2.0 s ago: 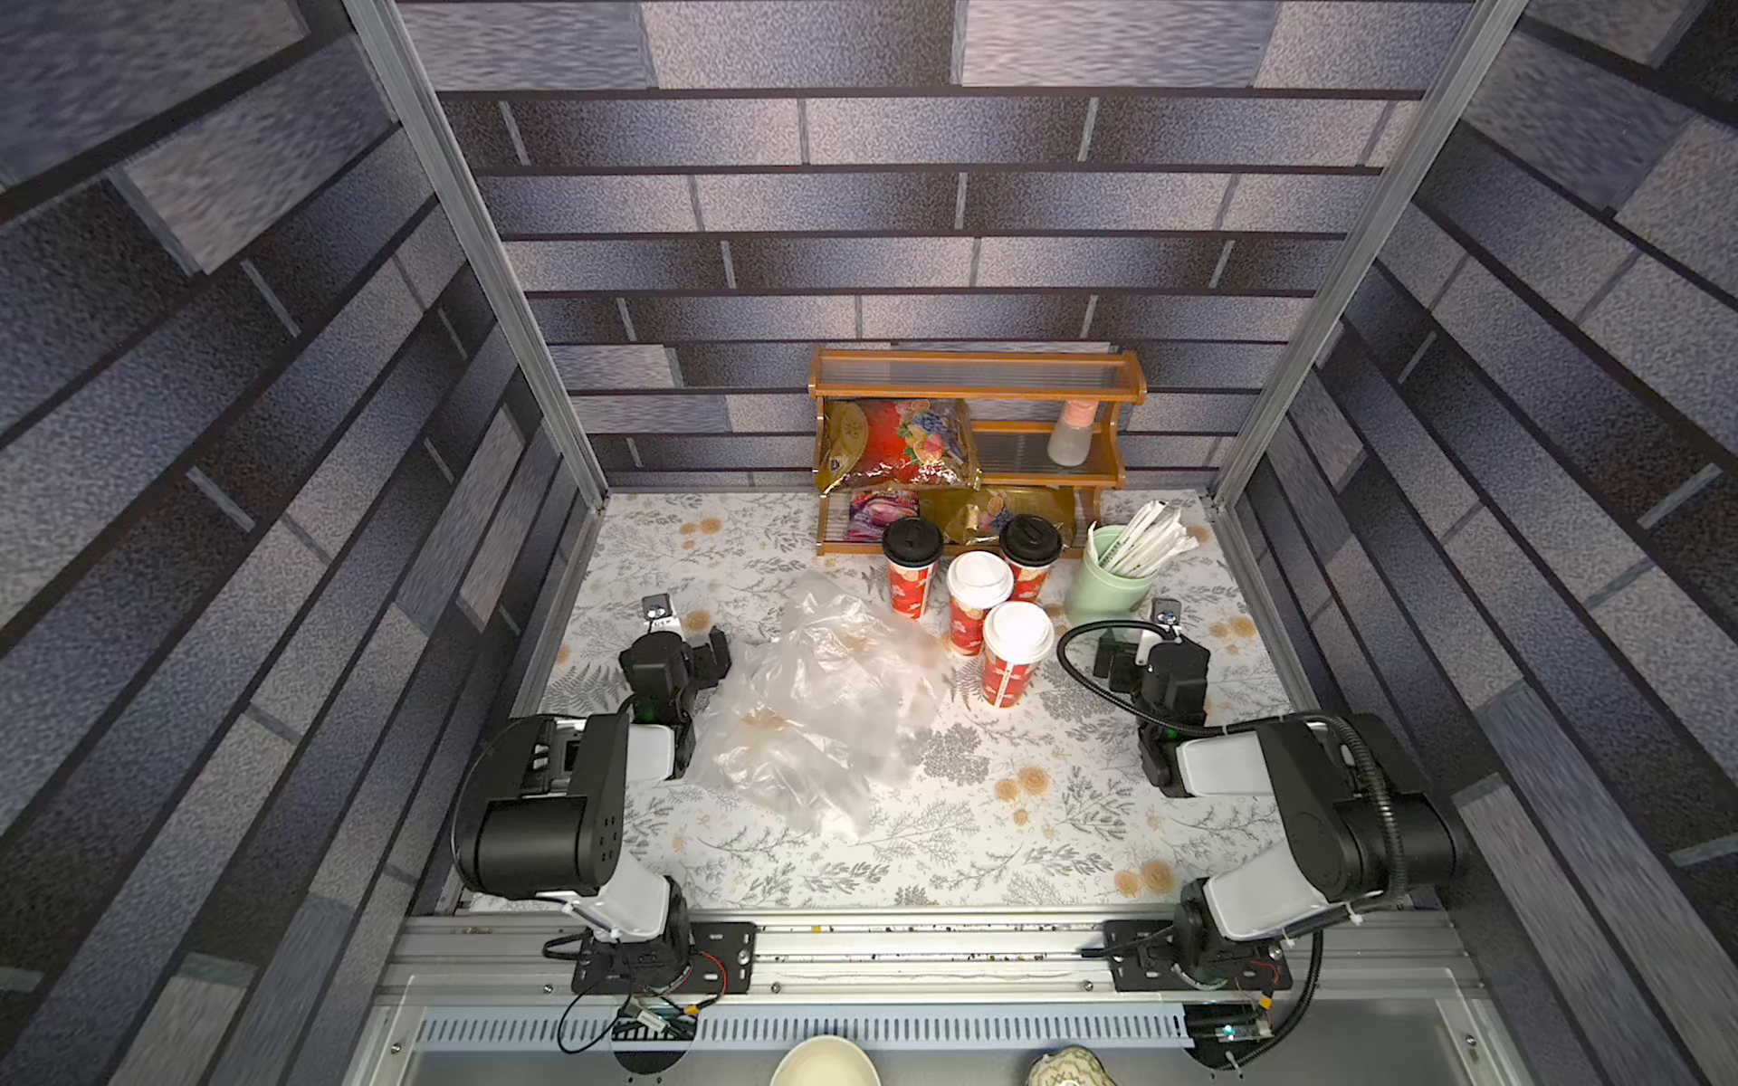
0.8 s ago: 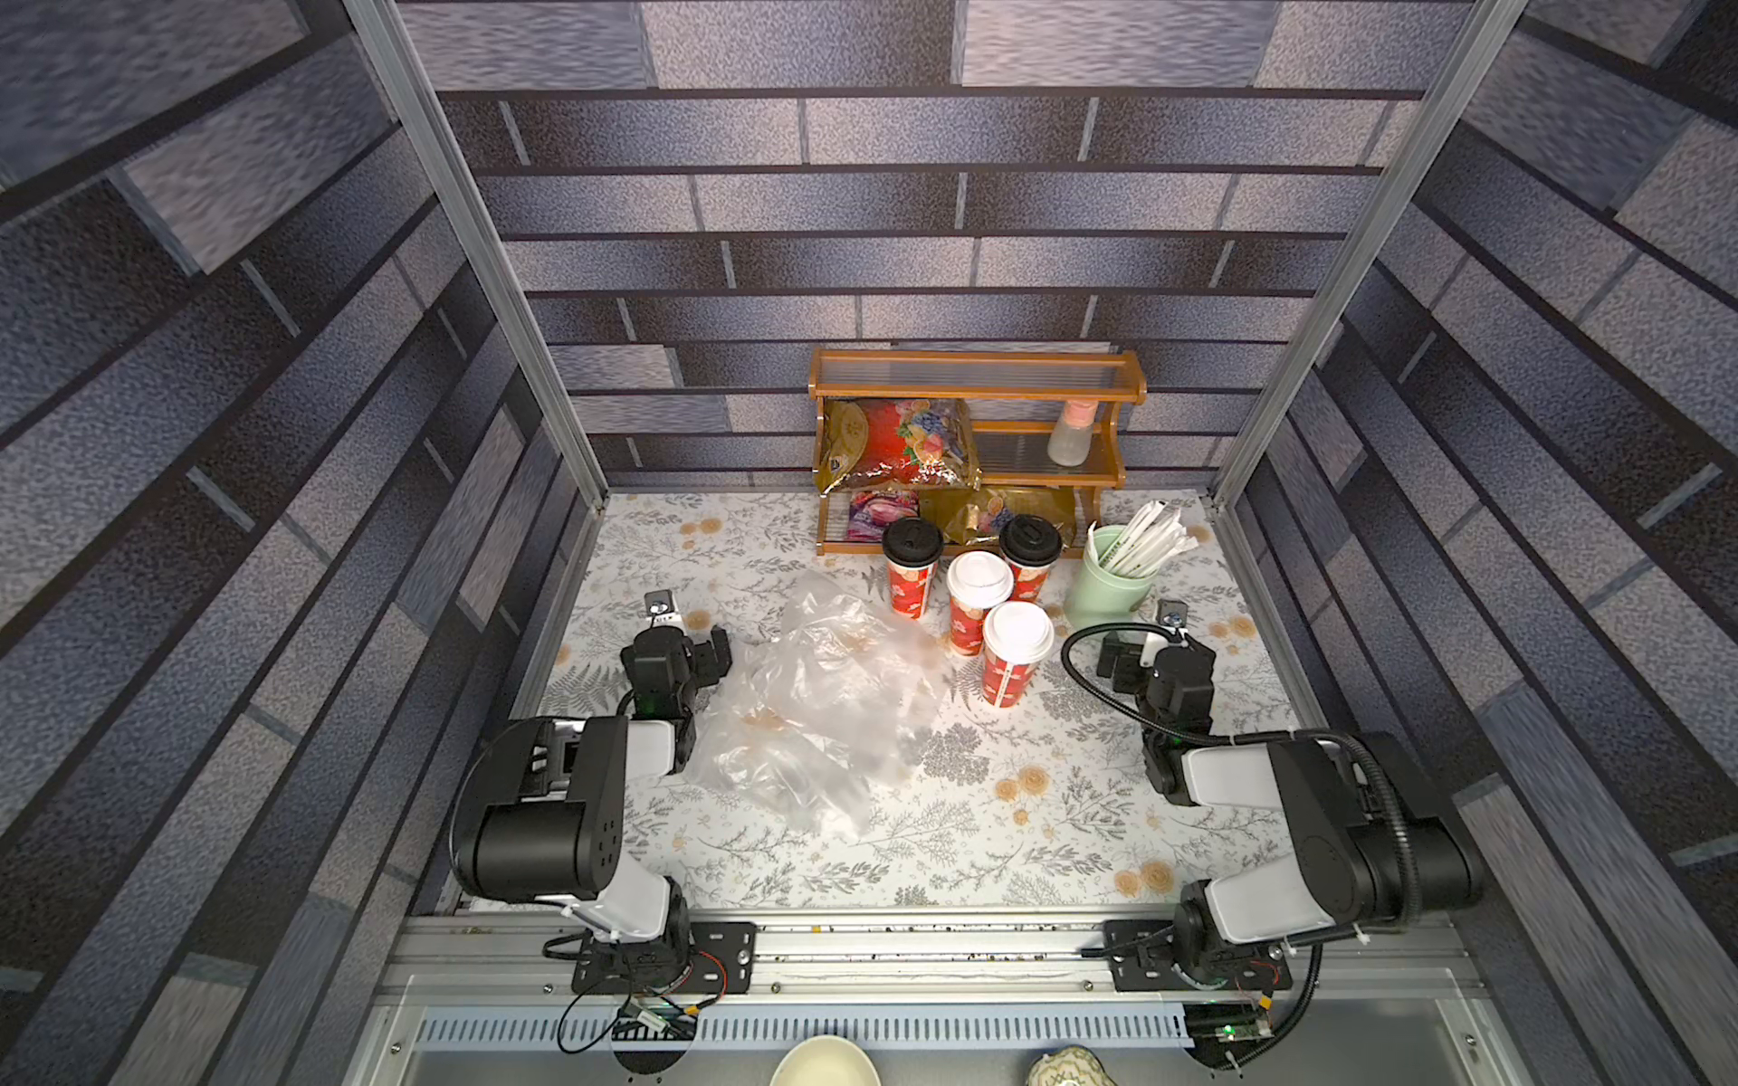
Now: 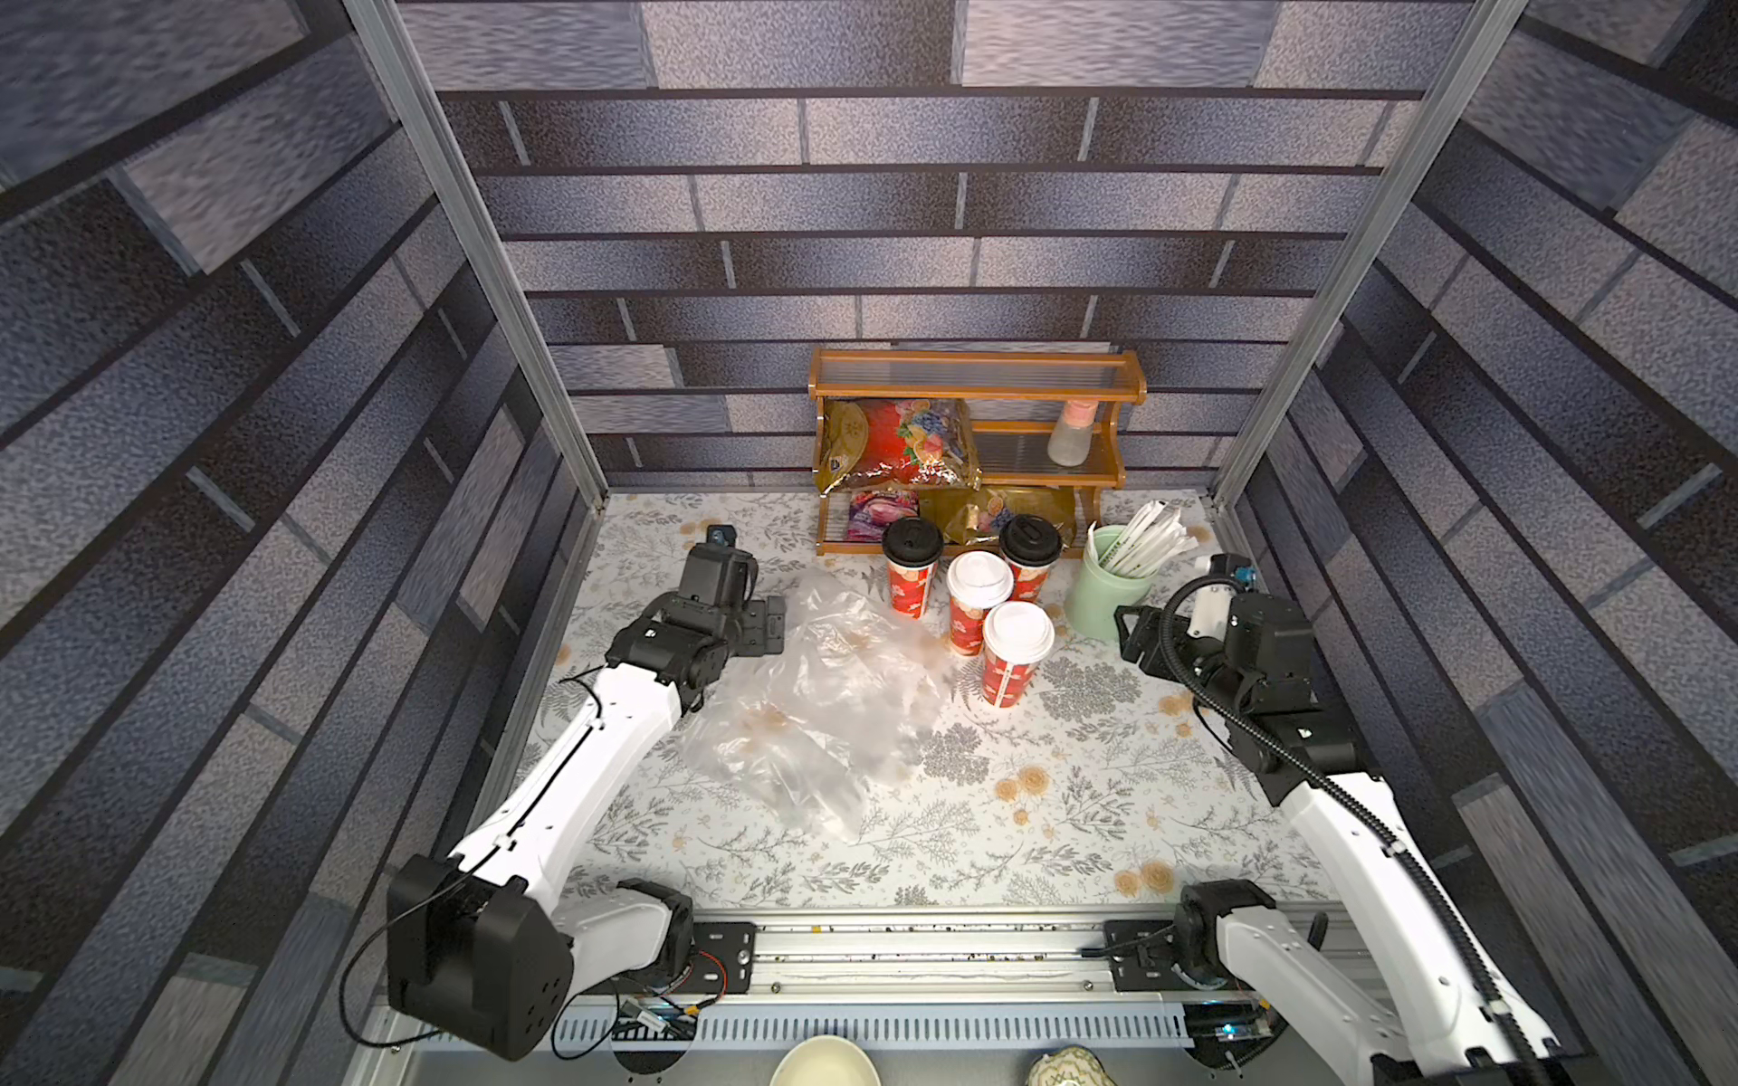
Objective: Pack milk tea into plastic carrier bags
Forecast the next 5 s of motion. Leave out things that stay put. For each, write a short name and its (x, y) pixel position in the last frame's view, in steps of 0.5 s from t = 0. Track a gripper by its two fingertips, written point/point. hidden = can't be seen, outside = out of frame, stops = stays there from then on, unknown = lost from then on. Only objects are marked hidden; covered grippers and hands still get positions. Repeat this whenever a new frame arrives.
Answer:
clear plastic bag: (836, 684) (836, 684) (836, 684) (836, 684) (832, 684) (828, 684) (823, 684) (862, 624) (945, 559) (1055, 543) (1057, 586)
robot's left gripper: (699, 614)/(771, 615) (818, 720)/(889, 732) (777, 748)/(837, 717) (820, 733)/(857, 714) (830, 696)/(831, 696) (808, 699)/(808, 699) (799, 700)/(799, 700) (780, 719)/(800, 681) (834, 744)/(877, 728) (837, 832)/(892, 830) (771, 800)/(827, 787)
robot's right gripper: (1116, 612)/(1165, 625) (1013, 692)/(1050, 697) (970, 718)/(1008, 724) (957, 704)/(993, 712) (952, 719)/(982, 732) (889, 713)/(924, 745) (867, 683)/(882, 711) (865, 661)/(866, 661) (946, 550)/(946, 550) (1060, 545)/(1061, 545) (1060, 551)/(1060, 551)

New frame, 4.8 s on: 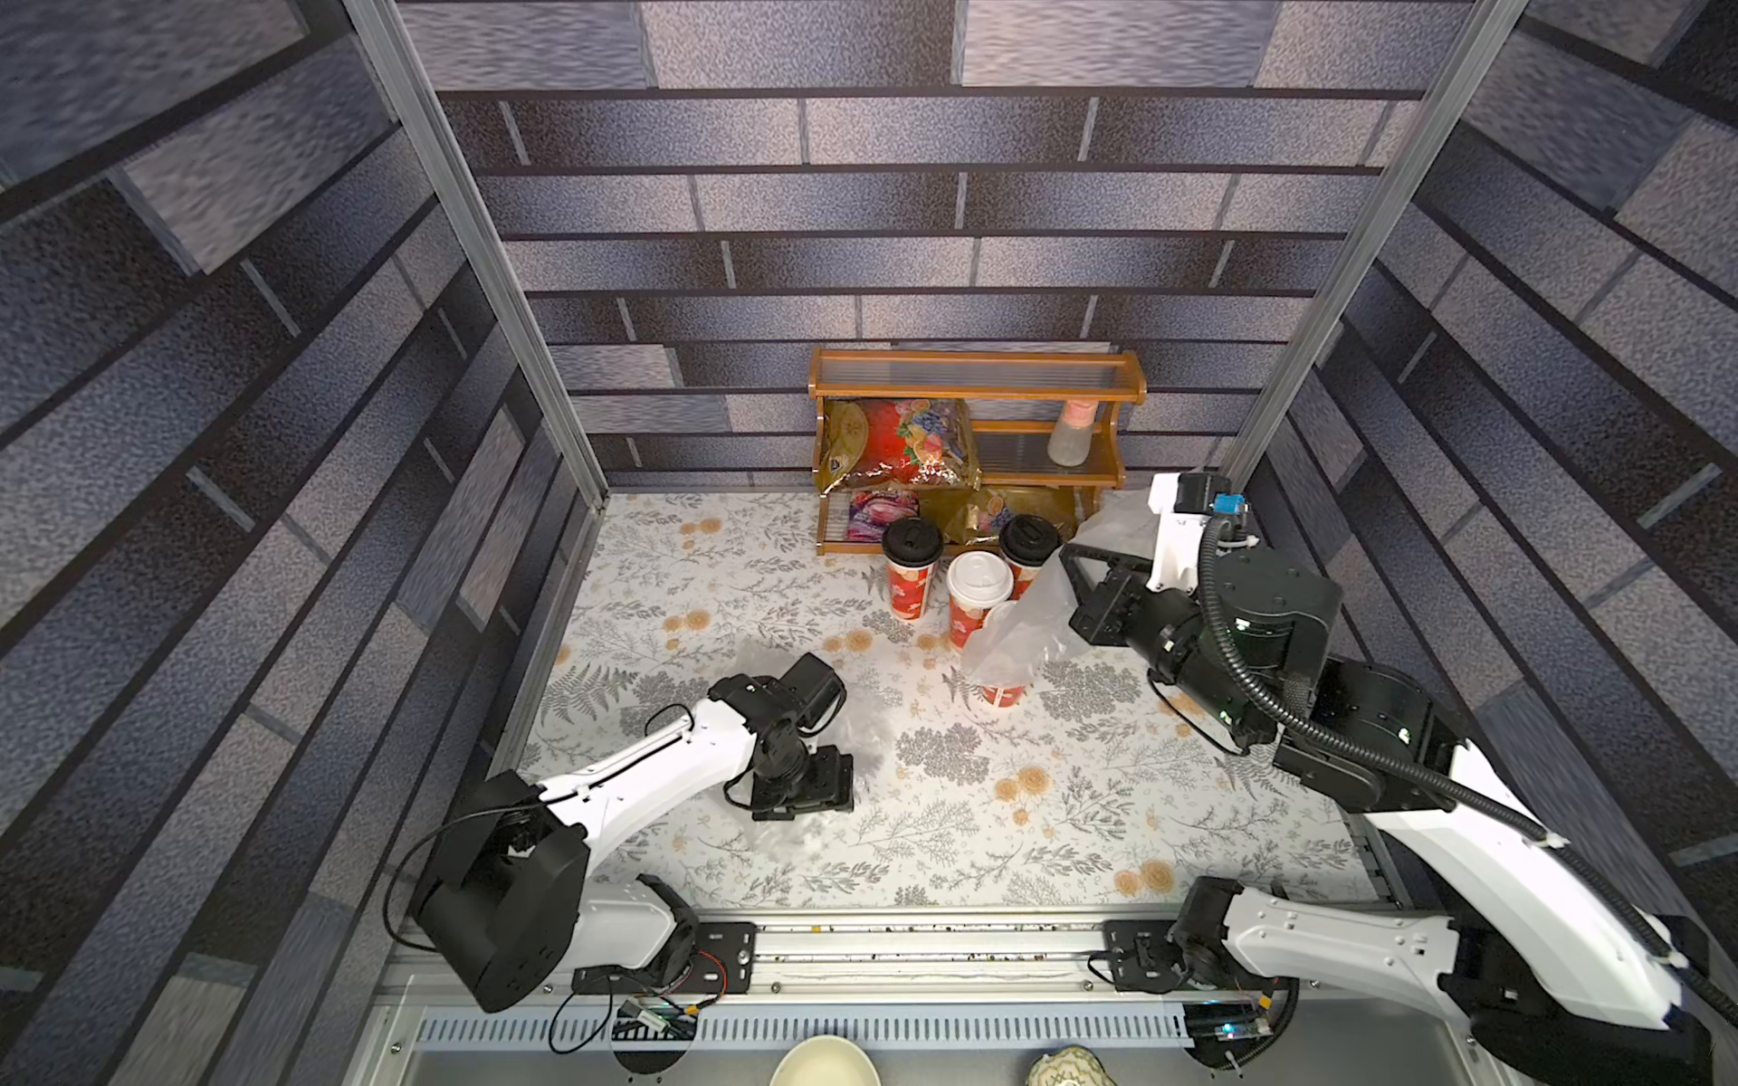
clear plastic bag: (1059, 597) (1054, 562) (925, 623) (868, 671) (847, 695) (852, 702) (858, 707) (863, 711) (859, 716) (848, 706) (855, 690)
clear plastic bag: (807, 738) (760, 668) (743, 602) (736, 599) stops
robot's left gripper: (794, 815)/(850, 808) (745, 743)/(795, 722) (738, 668)/(785, 649) (745, 630)/(793, 608) (795, 651)/(846, 623) (837, 656)/(881, 627) (859, 651)/(881, 637) (864, 656)/(864, 656) (854, 668)/(855, 668) (849, 666)/(849, 666) (776, 676)/(776, 676)
robot's right gripper: (1060, 551)/(1061, 551) (1028, 555)/(1029, 555) (911, 626)/(911, 626) (869, 675)/(870, 674) (858, 701)/(859, 700) (867, 697)/(868, 697) (872, 707)/(872, 706) (871, 706)/(902, 687) (861, 645)/(904, 642) (879, 658)/(880, 658) (945, 634)/(945, 634)

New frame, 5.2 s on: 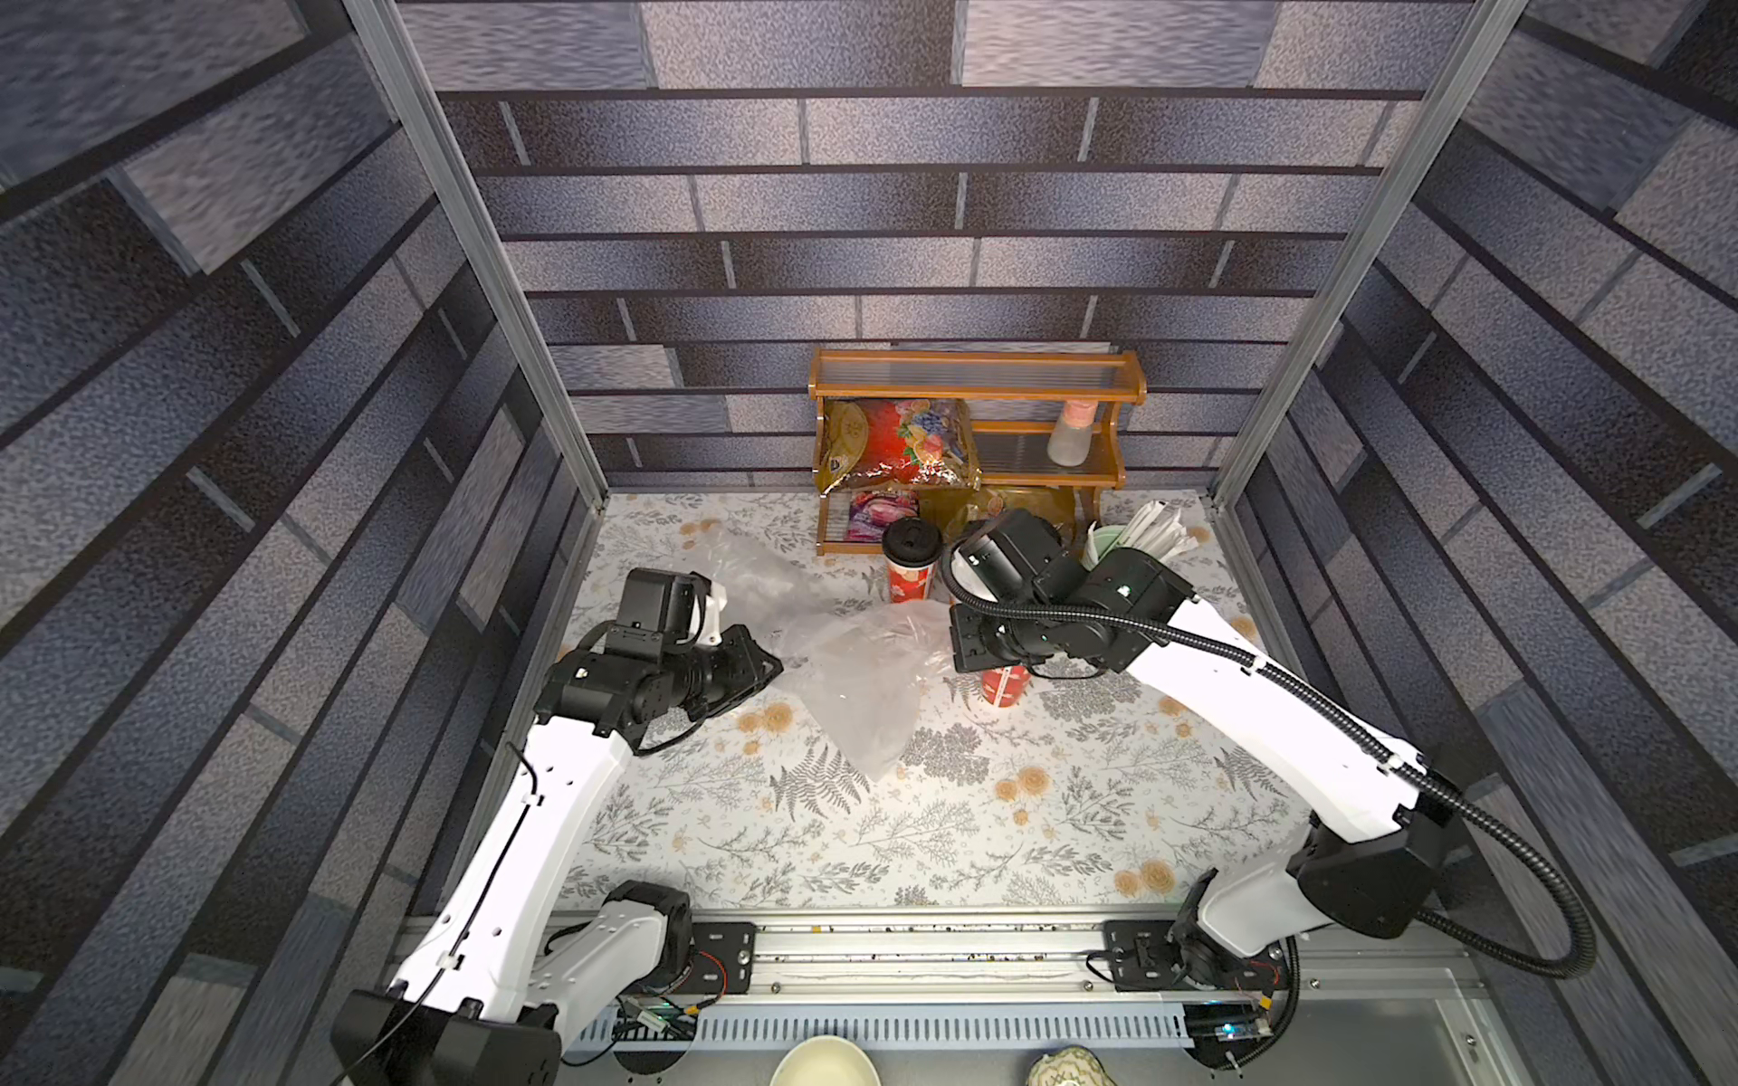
clear plastic bag: (866, 681) (894, 695) (896, 696) (897, 701) (898, 702) (896, 698) (891, 688) (893, 689) (891, 690) (902, 697) (909, 698)
robot's left gripper: (772, 673)/(782, 667) (793, 636)/(850, 627) (804, 621)/(867, 639) (872, 651)/(897, 668) (808, 653)/(808, 653) (834, 681)/(834, 681) (845, 665)/(846, 665) (848, 668)/(848, 668) (847, 671)/(847, 671) (873, 661)/(873, 661) (873, 666)/(873, 666)
robot's right gripper: (958, 642)/(959, 642) (935, 656)/(936, 656) (941, 675)/(941, 675) (956, 679)/(957, 679) (963, 651)/(964, 650) (961, 648)/(975, 645) (934, 632)/(995, 621) (910, 683)/(949, 674) (916, 667)/(970, 656) (876, 657)/(943, 658) (913, 682)/(967, 674)

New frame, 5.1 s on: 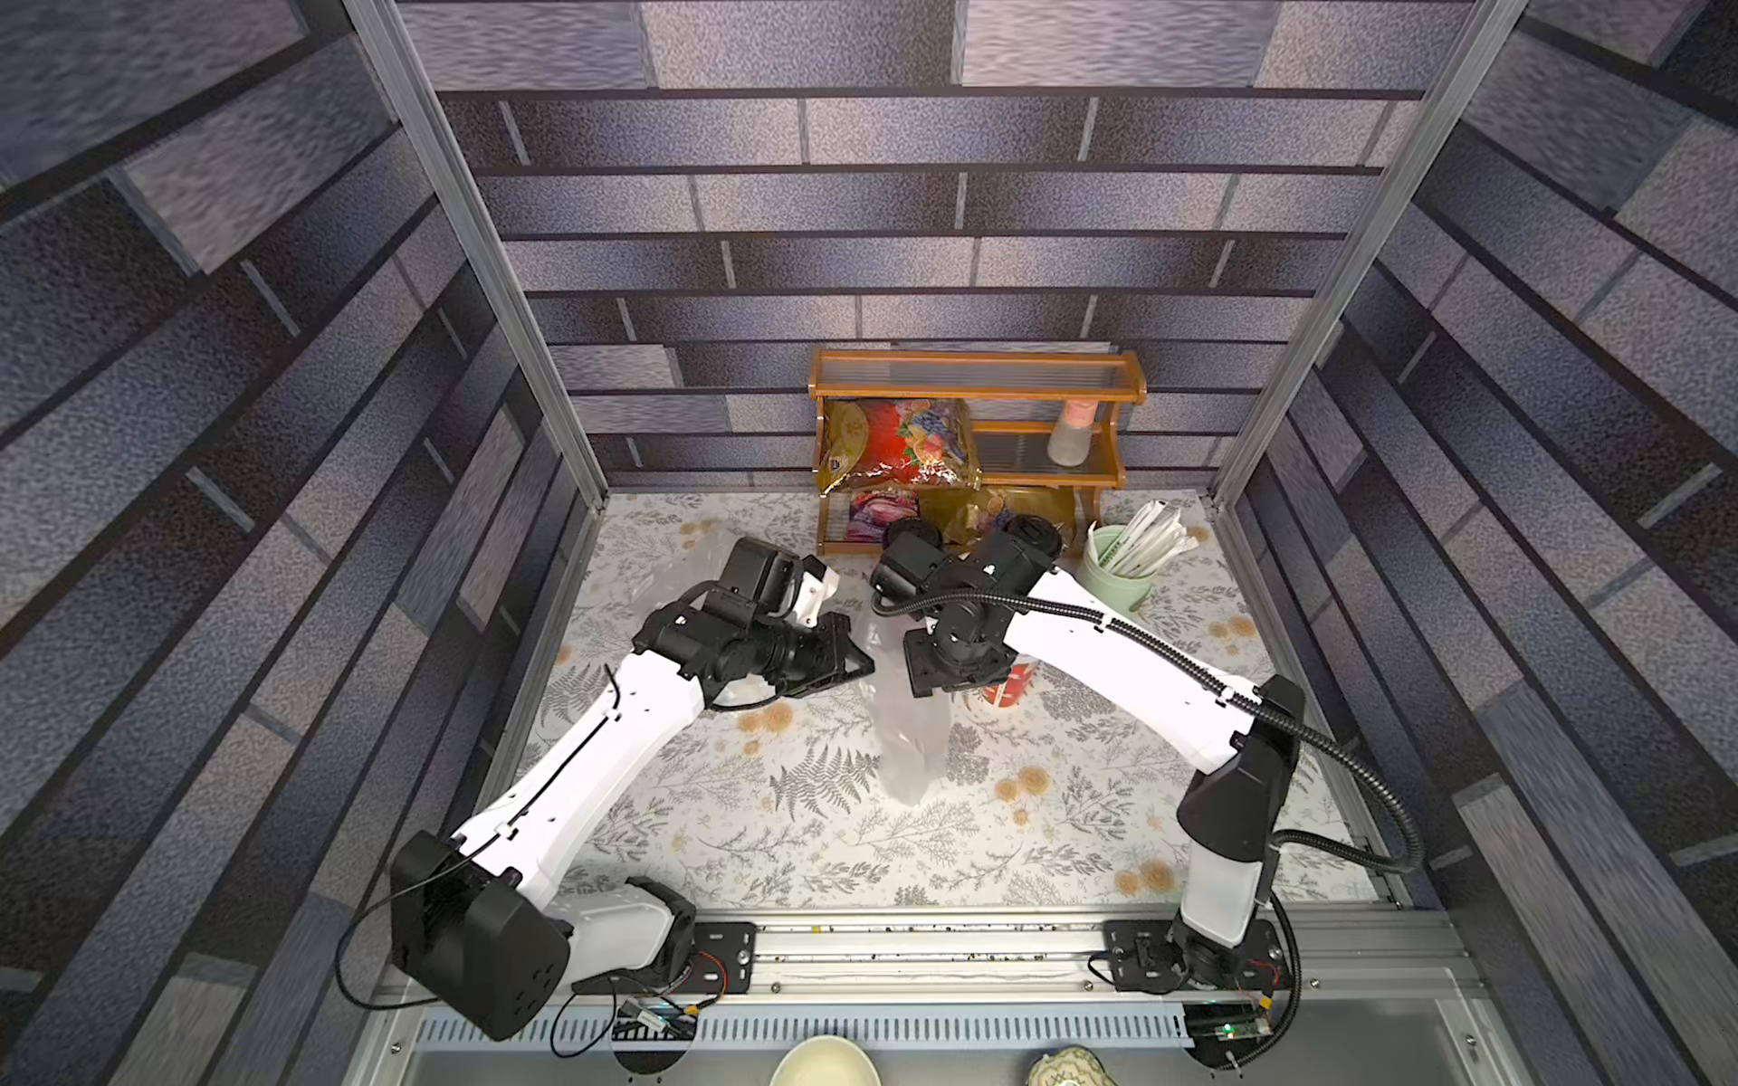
red cup with white lid: (1013, 654) (1013, 654) hidden (1013, 654) (1013, 654) (1013, 654) (1013, 654) (1013, 655) (1016, 657) (1021, 659) (1012, 615)
robot's left gripper: (871, 667)/(871, 667) (820, 670)/(820, 670) (813, 678)/(814, 678) (834, 681)/(834, 681) stops
robot's right gripper: (921, 685)/(968, 677) (981, 686)/(982, 686) (982, 705)/(983, 705) (934, 694)/(972, 686) (982, 618)/(1040, 613) (996, 618)/(1059, 614) (990, 626)/(1051, 620) (991, 630)/(1046, 624) (991, 631)/(1043, 626) (999, 635)/(1049, 630) (1016, 590)/(1070, 588)

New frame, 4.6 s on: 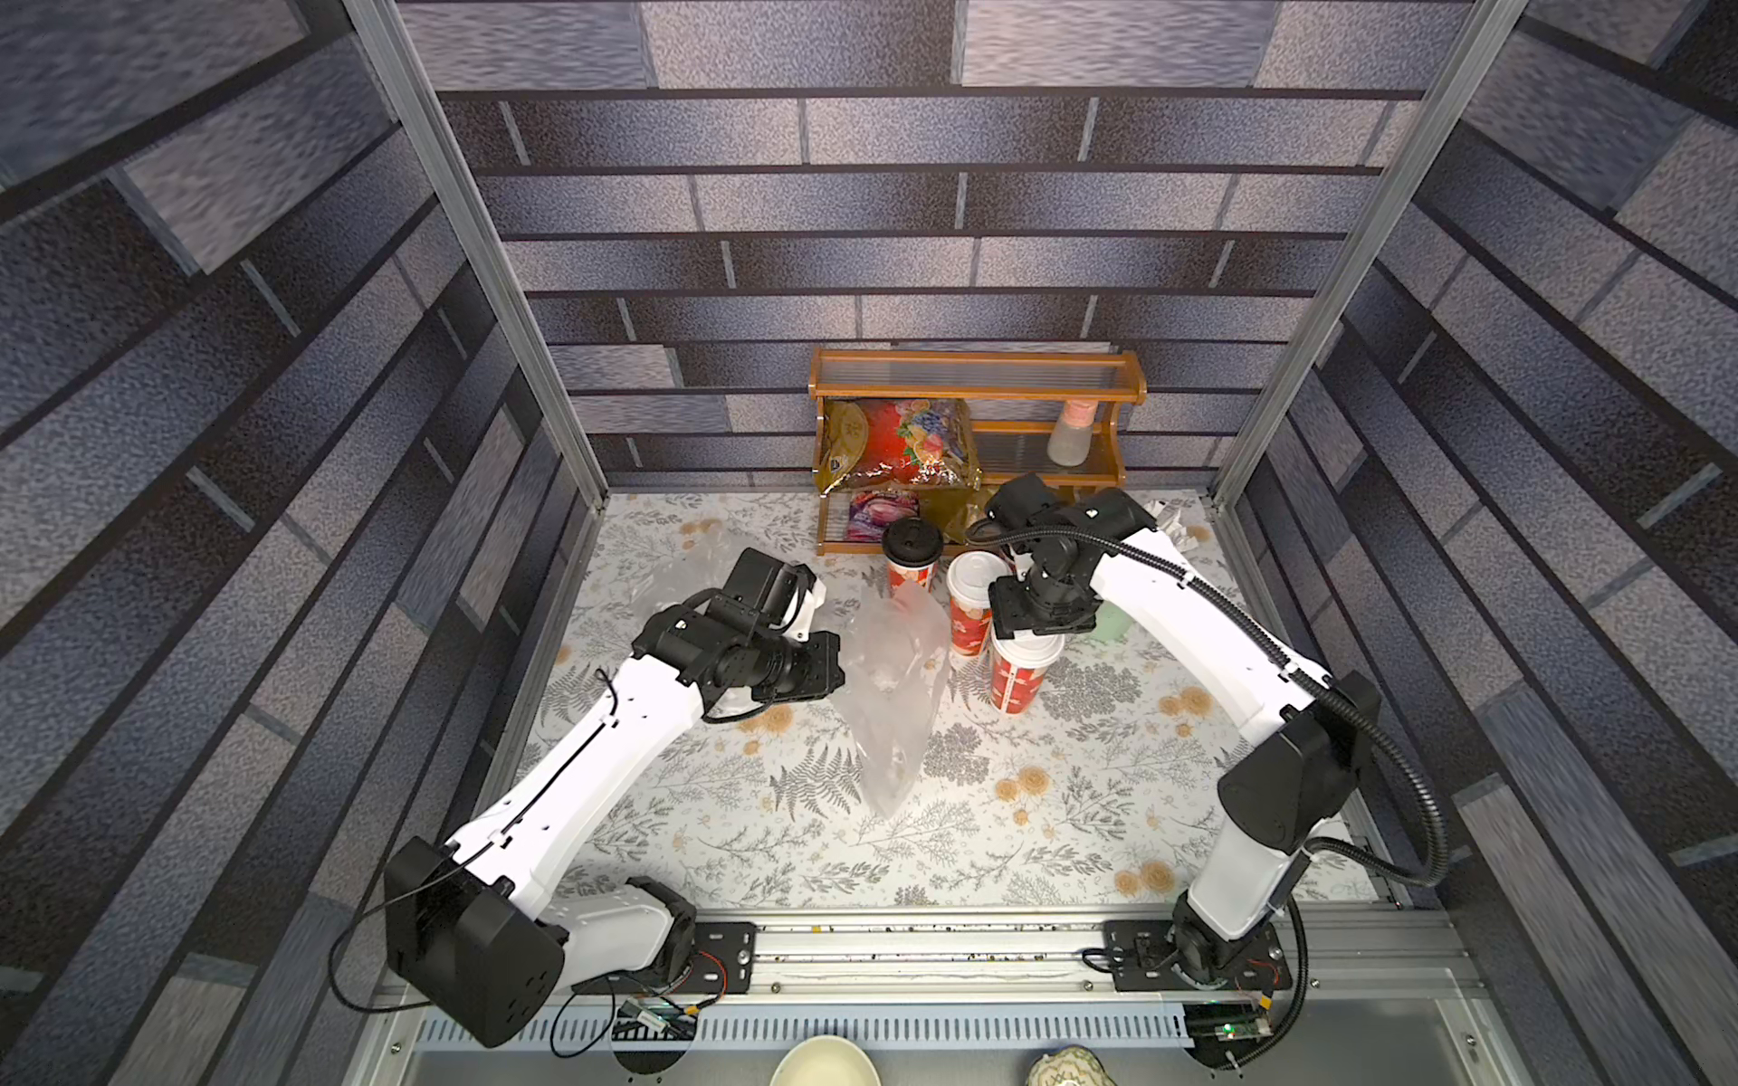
red cup with white lid: (1024, 660) (1009, 604) (990, 559) (970, 571) (950, 589) (927, 614) (914, 637) (910, 654) stops
robot's left gripper: (842, 679)/(842, 679) (843, 677)/(843, 677) (844, 675)/(845, 675) (848, 676)/(848, 676) (853, 676)/(853, 676) (855, 677)/(856, 677) (855, 676)/(855, 676) (851, 668)/(851, 668) (831, 667)/(863, 658) (832, 643)/(864, 636) (849, 643)/(858, 642)
robot's right gripper: (1002, 631)/(1052, 626) (1021, 583)/(1076, 581) (1000, 533)/(1055, 534) (987, 548)/(1042, 550) (964, 565)/(1019, 564) (912, 587)/(965, 581) (892, 619)/(943, 608) (883, 644)/(931, 633) (882, 651)/(931, 639) (877, 640)/(936, 626) (895, 599)/(956, 587)

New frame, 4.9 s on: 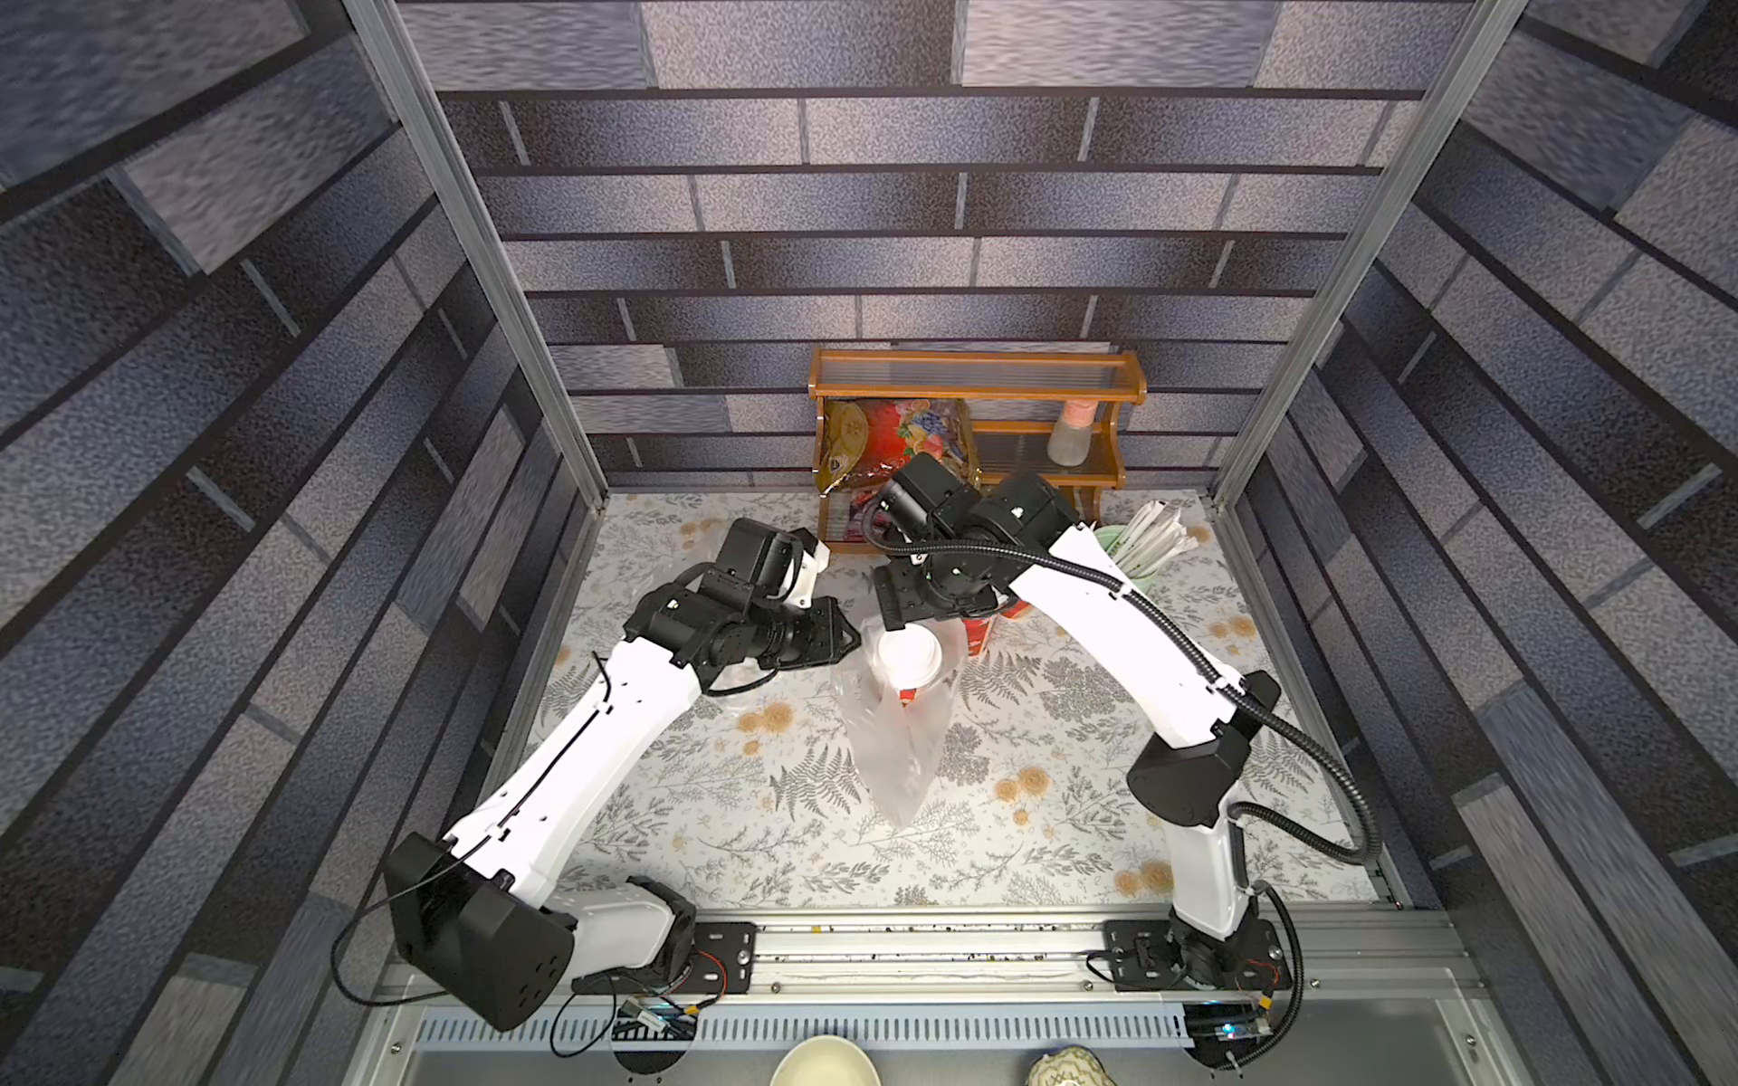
robot's right gripper: (885, 614)/(945, 602) (949, 577)/(1011, 564) (950, 554)/(1006, 545) (945, 563)/(996, 555) (945, 562)/(996, 554) (954, 557)/(1007, 549) (958, 568)/(1011, 561) stops

